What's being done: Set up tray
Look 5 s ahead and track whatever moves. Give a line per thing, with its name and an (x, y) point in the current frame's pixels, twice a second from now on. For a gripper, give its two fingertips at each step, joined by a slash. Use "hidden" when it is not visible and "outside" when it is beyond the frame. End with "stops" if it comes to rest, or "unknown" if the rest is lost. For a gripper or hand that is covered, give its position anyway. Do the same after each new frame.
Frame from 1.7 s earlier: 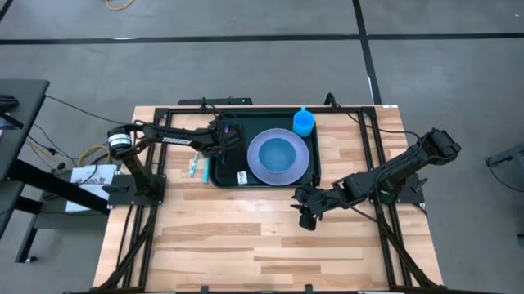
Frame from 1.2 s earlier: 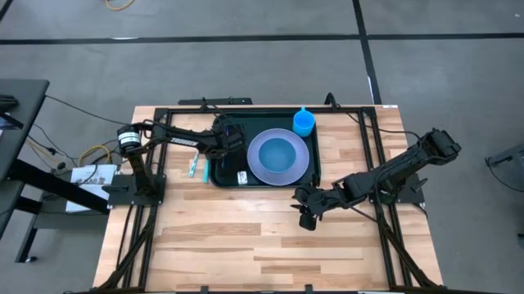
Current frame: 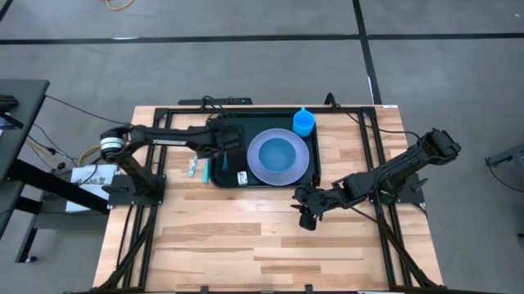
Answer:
robot's left gripper: (213, 133)/(215, 133) (198, 141)/(200, 142) (206, 152)/(209, 153) stops

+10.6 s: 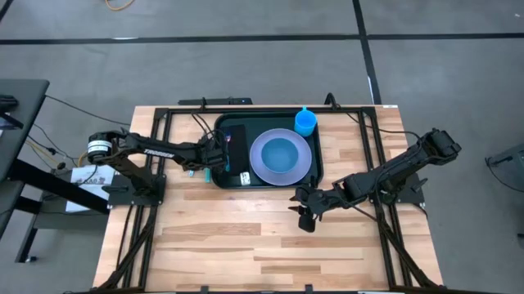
spoon with teal handle: (208, 161) (208, 161) (208, 161) (209, 161) (206, 161) (206, 161) (205, 161) (205, 161) (205, 162) (205, 161) (210, 149)
robot's left gripper: (205, 156)/(210, 158) (205, 156)/(210, 158) (205, 154)/(210, 157) (208, 154)/(213, 157) (202, 156)/(207, 159) (204, 158)/(208, 160) (205, 159)/(208, 161) (206, 159)/(207, 160) (205, 159)/(206, 160) (204, 157)/(206, 157) (209, 147)/(211, 147)

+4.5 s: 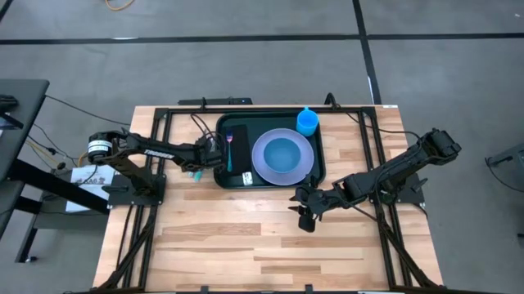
spoon with teal handle: (205, 161) (210, 149) (225, 143) (240, 145) stops
robot's left gripper: (204, 157)/(206, 157) (209, 147)/(211, 147) (225, 139)/(226, 139) (239, 140)/(241, 140) (236, 144)/(237, 144) stops

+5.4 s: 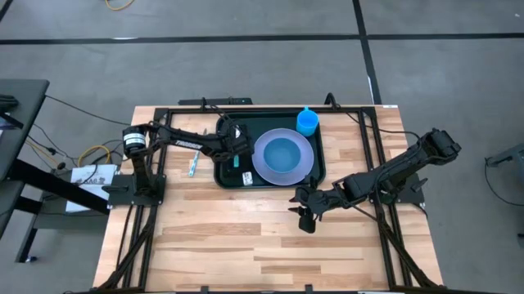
knife with light blue handle: (197, 153) (197, 153) (197, 153) (197, 153) (197, 153) (197, 153) (197, 153) (201, 153) (204, 148) (220, 132) (233, 132)
robot's left gripper: (233, 144)/(239, 144) (222, 136)/(228, 139) (195, 143)/(198, 146) (200, 157)/(201, 157) (192, 161)/(195, 162) (192, 160)/(198, 163) (191, 165)/(198, 169) (194, 168)/(196, 169) (195, 166)/(196, 167) (218, 148)/(219, 148) (247, 147)/(248, 147)

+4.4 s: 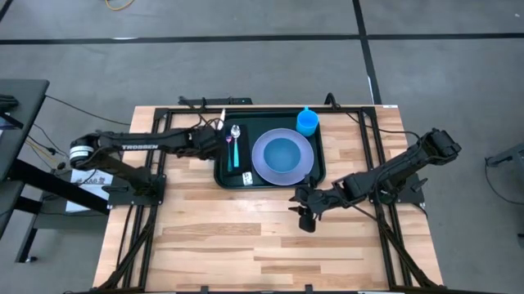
knife with light blue handle: (218, 132) (231, 132) (244, 132) (244, 136) (244, 136) (244, 141) stops
robot's left gripper: (213, 152)/(214, 152) (245, 145)/(246, 145) (246, 151)/(247, 150) (244, 155)/(246, 155) (244, 154)/(246, 154) (243, 154)/(247, 154) (247, 152)/(251, 152) (246, 142)/(249, 146) (209, 158)/(212, 162) (209, 182)/(210, 187) (195, 180)/(195, 186)
robot's right gripper: (289, 208)/(289, 201) (288, 207)/(289, 200) (289, 207)/(290, 200) (288, 207)/(289, 200) (288, 207)/(289, 200) (288, 207)/(289, 200) (287, 207)/(288, 200) (285, 205)/(286, 197) (318, 191)/(320, 183) (328, 188)/(328, 180) (326, 177)/(327, 170)

